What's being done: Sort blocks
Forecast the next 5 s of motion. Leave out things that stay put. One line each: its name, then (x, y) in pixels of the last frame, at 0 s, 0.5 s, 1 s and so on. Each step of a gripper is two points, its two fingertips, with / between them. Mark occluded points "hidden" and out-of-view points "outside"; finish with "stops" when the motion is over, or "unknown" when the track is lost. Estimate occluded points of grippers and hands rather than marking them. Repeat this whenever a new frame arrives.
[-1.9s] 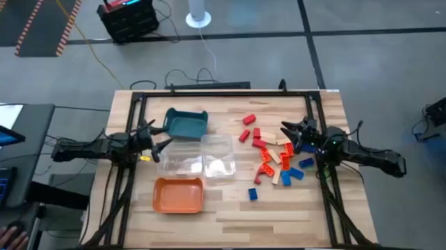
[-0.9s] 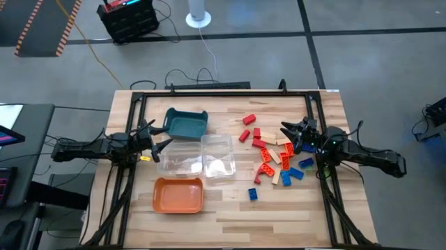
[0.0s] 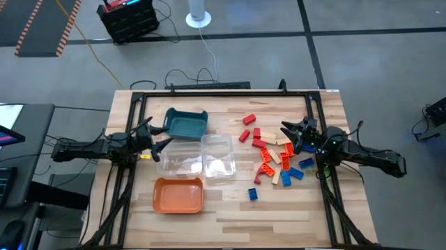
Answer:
robot's left gripper: (170, 130)/(174, 139) (169, 127)/(173, 136) (171, 131)/(174, 140) (171, 130)/(173, 140) (193, 122)/(196, 130) (227, 124)/(228, 133) (232, 125)/(232, 133) (216, 122)/(218, 131) (203, 126)/(205, 135) (197, 123)/(200, 132) (196, 124)/(198, 133)
robot's right gripper: (280, 128)/(282, 124) (282, 125)/(283, 121) (281, 127)/(283, 123) (282, 123)/(284, 120) (271, 130)/(273, 126) (270, 135)/(272, 130) (266, 148)/(268, 143) (257, 173)/(255, 167) (263, 176)/(260, 171) stops

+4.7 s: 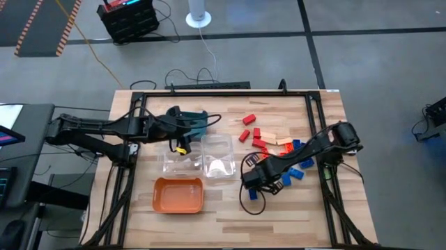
red arch block: hidden hidden hidden (230, 137) (221, 137) (218, 138) (216, 140) (212, 137) (205, 130) (189, 124) hidden
robot's left gripper: (197, 124)/(199, 132) (196, 125)/(198, 133) (203, 124)/(205, 133) (208, 129)/(209, 139) (209, 130)/(211, 145) (218, 132)/(219, 146) (219, 135)/(220, 146) (219, 138)/(220, 144) (212, 128)/(213, 134) (190, 120)/(192, 124) (190, 115)/(195, 126)
robot's right gripper: (262, 177)/(258, 172) (261, 175)/(259, 173) (252, 150)/(252, 150) (226, 136)/(226, 136) (218, 134)/(218, 134) (217, 136)/(217, 135) (215, 138)/(215, 138) (214, 140)/(214, 136) (231, 148)/(233, 136) (238, 151)/(240, 140) (246, 148)/(245, 137)

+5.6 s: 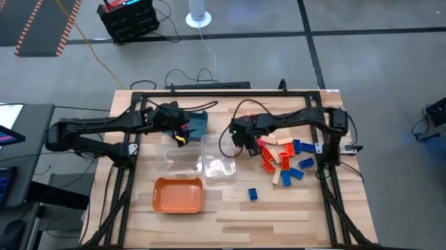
red cylinder block: hidden hidden (239, 124) (229, 128) (213, 134) (207, 134) (202, 135) (196, 133) (192, 126) (189, 119) (185, 114)
robot's left gripper: (192, 117)/(196, 130) (189, 118)/(192, 131) (192, 119)/(195, 132) (206, 121)/(209, 136) (210, 128)/(210, 144) (212, 135)/(213, 144) (211, 133)/(212, 140) (201, 132)/(202, 138) (190, 148)/(190, 153) (188, 120)/(190, 126) (188, 110)/(191, 114)
robot's right gripper: (246, 144)/(242, 135) (249, 139)/(247, 133) (248, 131)/(248, 129) (223, 133)/(224, 131) (212, 139)/(212, 137) (205, 144)/(205, 142) (210, 145)/(210, 135) (243, 138)/(245, 127) (251, 127)/(255, 117) (247, 126)/(250, 116) (247, 118)/(250, 108)

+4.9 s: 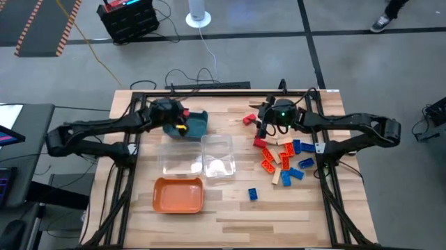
red rectangular block: (249, 119) (249, 119) (249, 119) (249, 119) hidden hidden hidden (217, 130) (212, 133) (210, 133) (205, 129)
robot's left gripper: (189, 110)/(192, 115) (187, 116)/(190, 120) (186, 114)/(190, 120) (193, 110)/(197, 118) (197, 125)/(199, 133) (196, 128)/(198, 137) (202, 125)/(203, 135) (209, 125)/(210, 136) (211, 124)/(213, 139) (218, 130)/(218, 139) (213, 126)/(214, 133)
robot's right gripper: (247, 118)/(249, 108) (246, 117)/(250, 107) (246, 116)/(250, 107) (248, 124)/(249, 114) (248, 126)/(248, 117) (253, 125)/(252, 120) (242, 122)/(242, 120) (217, 134)/(216, 132) (211, 138)/(211, 135) (210, 138)/(210, 136) (223, 134)/(224, 124)

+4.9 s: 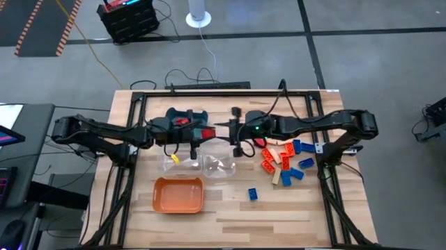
red rectangular block: (208, 133) (195, 118) (182, 119) hidden (177, 123) (177, 123) (177, 123) hidden hidden hidden hidden
red rectangular block: (259, 143) (259, 143) (259, 143) hidden (259, 144) hidden hidden (223, 125) (215, 125) stops
robot's left gripper: (215, 129)/(216, 136) (201, 111)/(203, 116) (185, 118)/(188, 123) (188, 116)/(192, 123) (186, 112)/(190, 121) (186, 112)/(190, 121) (189, 116)/(192, 125) (203, 123)/(204, 133) (215, 123)/(215, 134) (222, 122)/(223, 132) (222, 125)/(223, 131)
robot's right gripper: (217, 136)/(218, 127) (233, 138)/(234, 126) (246, 137)/(248, 127) (255, 149)/(257, 139) (256, 149)/(258, 140) (258, 149)/(258, 146) (242, 142)/(242, 139) (219, 129)/(220, 125) (215, 130)/(215, 126) (215, 130)/(215, 127) (216, 133)/(217, 126)

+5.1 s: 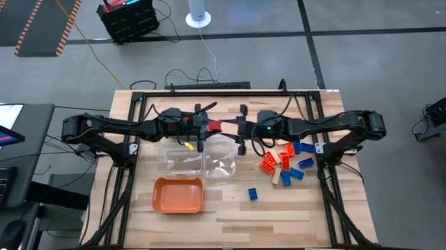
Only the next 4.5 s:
red rectangular block: (214, 126) (196, 119) (189, 121) (190, 123) (199, 128) stops
robot's left gripper: (221, 124)/(222, 130) (193, 117)/(195, 123) (186, 121)/(188, 126) (184, 121)/(187, 128) (184, 121)/(188, 129) (181, 119)/(185, 127) stops
robot's right gripper: (221, 133)/(222, 124) (246, 132)/(249, 122) (258, 138)/(260, 130) (264, 147)/(267, 139) (266, 146)/(268, 138) (263, 149)/(264, 142) (263, 143)/(264, 136) (262, 144)/(263, 137) (266, 131)/(268, 125) (263, 130)/(267, 125)

